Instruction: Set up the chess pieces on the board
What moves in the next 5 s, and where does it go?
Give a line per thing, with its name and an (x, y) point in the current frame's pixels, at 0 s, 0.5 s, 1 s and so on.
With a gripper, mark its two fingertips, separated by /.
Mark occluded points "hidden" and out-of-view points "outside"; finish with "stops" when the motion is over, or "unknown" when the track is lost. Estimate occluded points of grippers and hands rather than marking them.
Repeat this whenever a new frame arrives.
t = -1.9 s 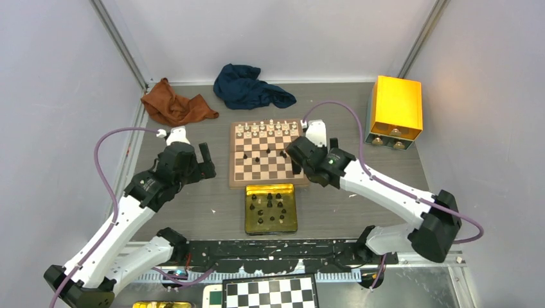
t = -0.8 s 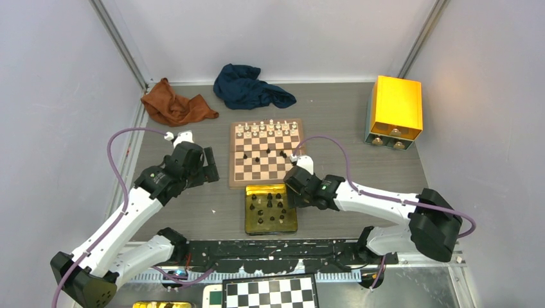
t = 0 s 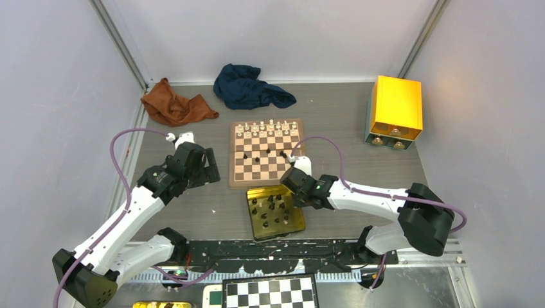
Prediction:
gold tin of black chess pieces: (275, 213) (284, 191) (308, 165) (328, 146) (331, 141) stops
robot's left gripper: (191, 179)/(217, 173) (191, 179)/(217, 172) (193, 175)/(218, 169) (193, 175)/(218, 169) (194, 173)/(220, 167) (196, 173)/(222, 167) (200, 172)/(225, 167) stops
robot's right gripper: (297, 199)/(297, 199) (304, 181)/(304, 181) (342, 156)/(342, 156) (354, 141)/(354, 141) (357, 133)/(357, 133) (351, 133)/(352, 133) (344, 123)/(357, 123) (303, 130)/(316, 126) (287, 158)/(299, 154) (285, 159)/(294, 156) (284, 155)/(290, 153)

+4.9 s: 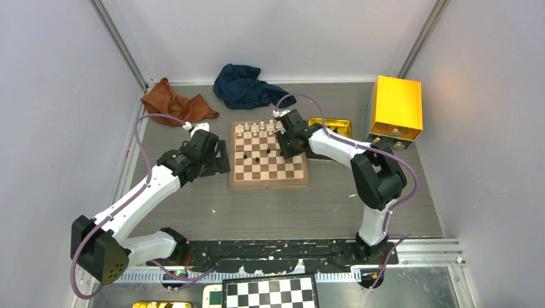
robot's right gripper: (284, 155)/(290, 153) (285, 154)/(287, 153) (286, 153)/(287, 153) (294, 153)/(295, 153) (298, 164)/(300, 163) (297, 165)/(299, 165) (296, 164)/(298, 163) (294, 165)/(300, 163) (290, 158)/(297, 155) (281, 152)/(287, 150) (281, 152)/(283, 151)

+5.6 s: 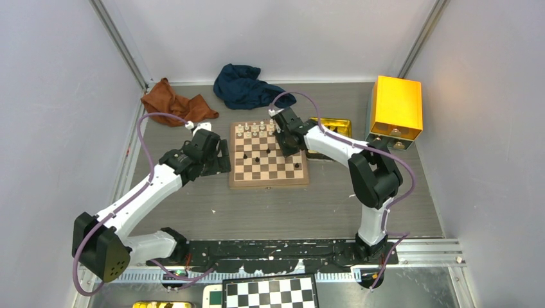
robot's right gripper: (285, 154)/(286, 154) (288, 161)/(289, 161) (287, 163)/(288, 163) (288, 166)/(289, 166) (288, 166)/(289, 165) (286, 167)/(292, 164) (278, 153)/(285, 150) (270, 153)/(276, 150) (267, 153)/(272, 150) (265, 152)/(270, 150) (266, 151)/(268, 150)

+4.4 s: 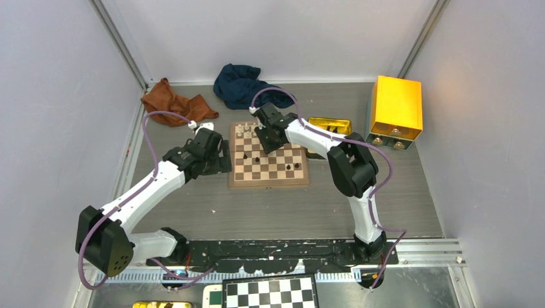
robot's right gripper: (266, 152)/(270, 150) (266, 151)/(268, 150) (273, 155)/(274, 155) (280, 162)/(282, 162) (279, 164)/(280, 163) (280, 167)/(282, 166) (278, 168)/(284, 165) (271, 155)/(277, 151) (258, 155)/(264, 152) (253, 158)/(259, 154) (255, 160)/(257, 158)

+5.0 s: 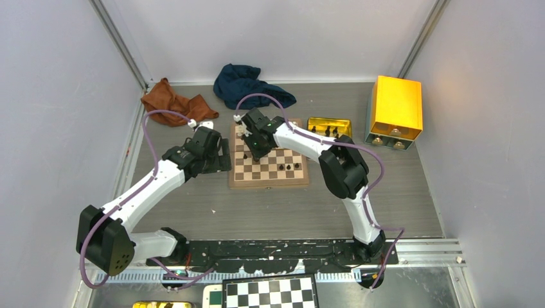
black pawn: (257, 159) hidden hidden hidden (272, 166) stops
robot's right gripper: (255, 159)/(256, 158) (261, 159)/(262, 158) (272, 165)/(273, 164) (271, 166)/(273, 164) (270, 167)/(275, 164) (253, 152)/(258, 149) (242, 159)/(249, 155) (240, 160)/(246, 156) (242, 159)/(245, 157) (247, 157)/(248, 156) (262, 165)/(263, 164)

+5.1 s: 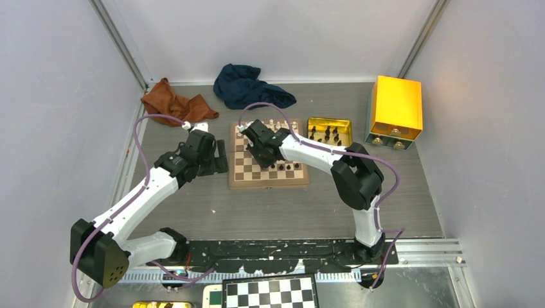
robot's right gripper: (263, 165)/(264, 164) (263, 165)/(264, 164) (262, 165)/(264, 164) (262, 166)/(264, 165) (263, 168)/(264, 167) (262, 169)/(267, 167) (261, 167)/(266, 164) (262, 158)/(268, 154) (289, 128)/(298, 126) (309, 123)/(318, 122) (314, 128)/(320, 128)

